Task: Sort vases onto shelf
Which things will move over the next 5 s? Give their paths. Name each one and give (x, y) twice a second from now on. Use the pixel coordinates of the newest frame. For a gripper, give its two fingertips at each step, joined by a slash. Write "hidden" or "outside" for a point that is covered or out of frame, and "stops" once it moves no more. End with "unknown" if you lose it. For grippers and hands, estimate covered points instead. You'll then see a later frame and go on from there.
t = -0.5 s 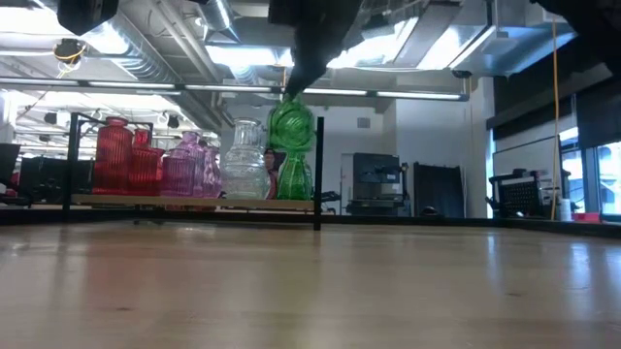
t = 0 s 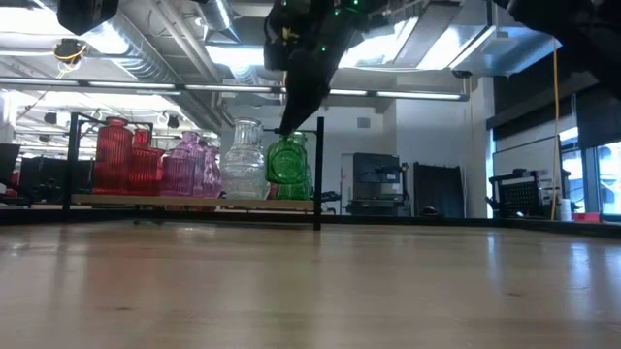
round green glass vase: (286, 158) (289, 164) (291, 170) (293, 174) stops

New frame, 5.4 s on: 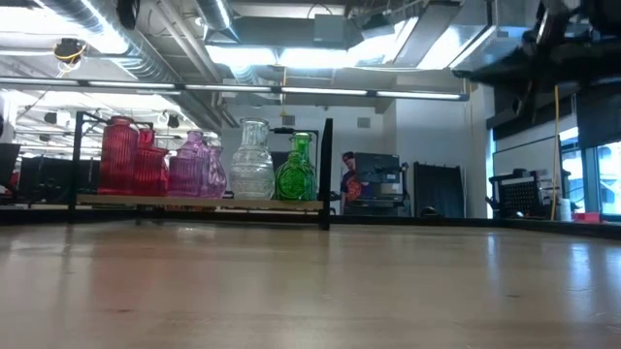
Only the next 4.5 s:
left gripper: outside (162, 39)/(162, 36) (158, 75)/(158, 71) (166, 97)/(166, 94) (161, 99)/(161, 95) stops
right gripper: (453, 74)/(456, 72) (469, 123)/(469, 120) (469, 138)/(469, 135) (467, 144)/(467, 141) stops

